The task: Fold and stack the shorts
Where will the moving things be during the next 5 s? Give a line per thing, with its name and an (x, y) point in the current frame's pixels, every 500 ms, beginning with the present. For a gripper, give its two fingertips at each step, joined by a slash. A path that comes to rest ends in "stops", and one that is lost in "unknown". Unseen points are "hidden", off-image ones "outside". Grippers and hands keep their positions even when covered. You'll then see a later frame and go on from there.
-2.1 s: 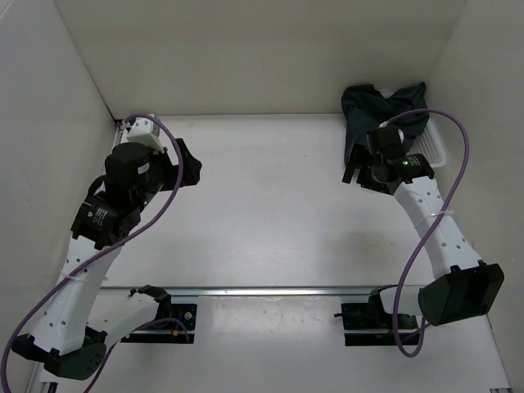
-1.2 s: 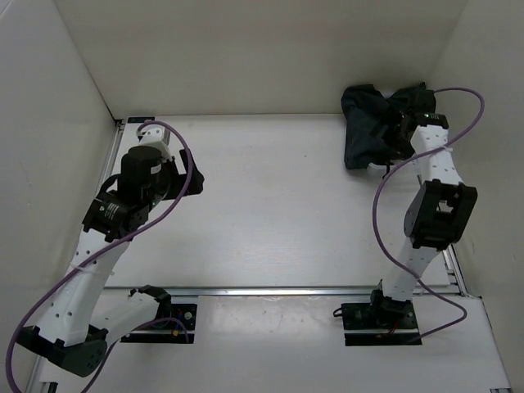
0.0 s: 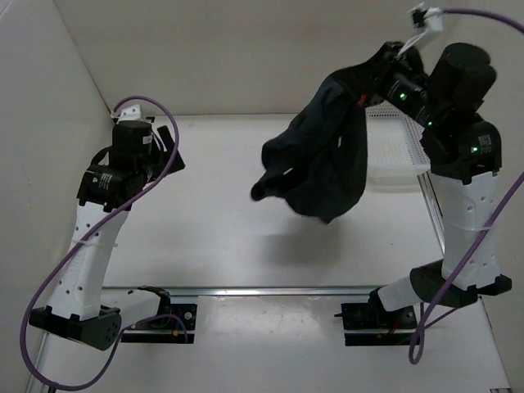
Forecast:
dark navy shorts: (324, 151) (282, 237) (282, 235) (282, 235) (264, 209) (243, 162) (260, 173) (261, 196) (261, 196) (263, 181) (264, 172)
robot's left gripper: (148, 169)/(178, 158) (158, 173)/(187, 162) (217, 228)/(242, 224) (233, 239)/(248, 237) (228, 209)/(228, 209) (176, 113)/(176, 113) (241, 172)/(260, 171) (174, 186)/(195, 174) (192, 208)/(210, 197) (209, 184)/(209, 184) (186, 122)/(186, 122)
robot's right gripper: (336, 72)/(336, 72) (313, 160)/(338, 167) (302, 208)/(324, 212) (297, 198)/(316, 203) (303, 185)/(303, 185) (296, 110)/(296, 110) (321, 188)/(341, 196) (286, 226)/(305, 227) (261, 245)/(281, 247) (262, 215)/(262, 215) (315, 136)/(315, 136)

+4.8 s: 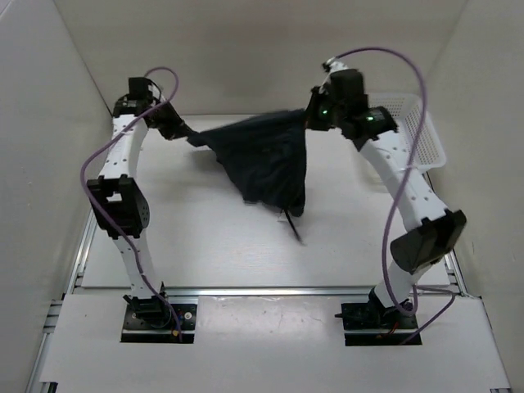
dark navy shorts: (266, 156) (262, 191) (267, 208) (269, 211) (267, 209) (266, 208) (266, 207) (266, 203) stops
robot's left gripper: (193, 133)/(193, 133) (191, 167)/(198, 162) (182, 195)/(194, 187) (192, 250)/(211, 236) (203, 232)/(203, 232) (197, 241)/(214, 230) (209, 236)/(209, 236) (208, 169)/(217, 164) (200, 197)/(217, 189) (218, 218)/(231, 213) (223, 216)/(223, 216)
robot's right gripper: (300, 121)/(300, 121) (324, 198)/(324, 198) (337, 214)/(350, 217) (323, 257)/(342, 273) (328, 259)/(328, 260) (329, 258)/(329, 258) (328, 254)/(328, 254) (327, 247)/(328, 247) stops

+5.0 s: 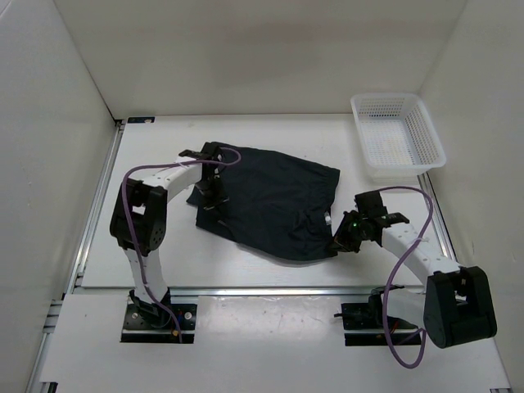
dark navy shorts: (266, 201) (245, 183) (235, 174) (230, 175) (231, 175) (243, 192) (250, 213) stops
robot's left gripper: (224, 216)/(224, 216) (202, 143)/(202, 143) (200, 177)/(200, 177) (177, 154)/(177, 154) (168, 154)/(168, 154) (191, 198)/(191, 198) (191, 234)/(192, 234) (187, 258)/(202, 247) (192, 258)/(206, 248) (198, 235)/(198, 235) (196, 226)/(196, 226)
robot's right gripper: (327, 246)/(327, 246) (326, 154)/(326, 154) (256, 238)/(275, 237) (197, 229)/(217, 218) (224, 229)/(224, 229) (292, 244)/(292, 244) (300, 258)/(328, 255) (314, 263)/(339, 276) (309, 266)/(334, 280) (311, 251)/(330, 272) (312, 254)/(321, 276)

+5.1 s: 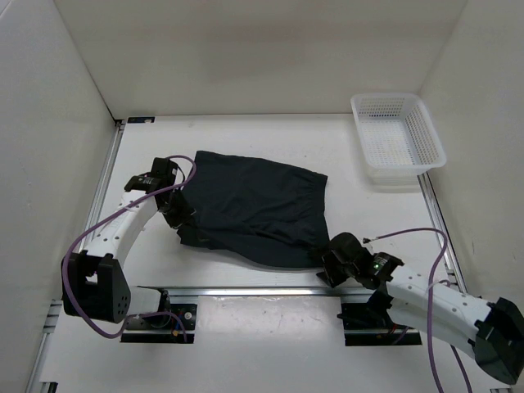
dark navy shorts: (253, 211) (242, 191) (256, 172) (239, 186) (245, 201) (254, 208) (254, 210) (253, 210) (251, 210) stops
robot's left gripper: (196, 226)/(196, 226) (186, 194)/(186, 194) (147, 135)/(147, 135) (81, 142)/(81, 142) (165, 106)/(165, 106) (171, 156)/(188, 147) (204, 250)/(226, 242) (215, 261)/(215, 261) (202, 234)/(202, 234) (172, 220)/(184, 214) (173, 207)/(186, 200)
robot's right gripper: (310, 253)/(318, 273) (321, 211)/(321, 211) (345, 144)/(345, 144) (364, 133)/(364, 133) (323, 136)/(327, 136) (319, 144)/(344, 151) (331, 207)/(351, 218) (335, 215)/(354, 231) (328, 224)/(333, 228) (333, 223)/(333, 223) (334, 223)/(334, 223)

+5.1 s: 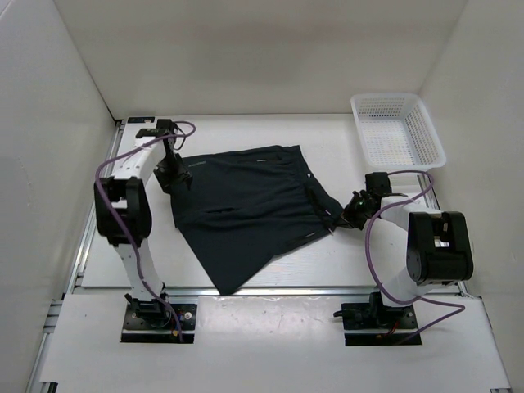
dark navy shorts: (248, 210) (250, 210) (253, 199) (254, 199) (255, 199) (255, 199) (252, 195) stops
robot's left gripper: (175, 196)/(188, 189) (179, 197)/(189, 192) (187, 169)/(198, 163) (170, 151)/(191, 141) (181, 237)/(201, 225) (187, 242)/(196, 236) (189, 215)/(189, 215) (169, 220)/(191, 206) (195, 268)/(219, 255) (203, 267)/(216, 260) (209, 261)/(209, 261)
robot's right gripper: (335, 223)/(335, 223) (336, 225)/(336, 225) (332, 211)/(332, 211) (332, 217)/(332, 217) (333, 217)/(333, 217) (333, 221)/(333, 221) (333, 221)/(333, 221) (318, 216)/(334, 231) (324, 217)/(340, 232) (327, 217)/(342, 232) (330, 226)/(334, 230)

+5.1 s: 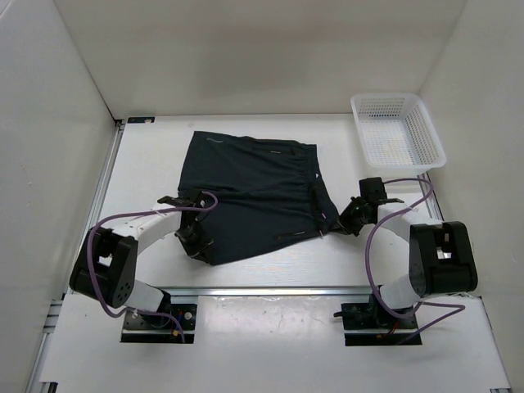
dark navy shorts: (251, 196) (259, 201) (260, 191) (261, 173) (264, 174) (264, 174) (264, 175) (261, 204) (257, 214) stops
robot's left gripper: (209, 261)/(209, 261) (203, 257)/(203, 257) (201, 198)/(201, 198) (210, 133)/(210, 133) (190, 149)/(211, 138) (190, 200)/(211, 190) (201, 193)/(201, 193) (187, 232)/(193, 228) (169, 207)/(192, 194) (168, 217)/(187, 203) (170, 219)/(188, 205)
robot's right gripper: (331, 228)/(332, 228) (339, 231)/(339, 231) (350, 219)/(350, 219) (343, 167)/(343, 167) (330, 159)/(351, 174) (323, 191)/(343, 207) (327, 196)/(327, 196) (329, 227)/(341, 237) (332, 219)/(350, 231) (329, 226)/(347, 244) (334, 227)/(337, 231)

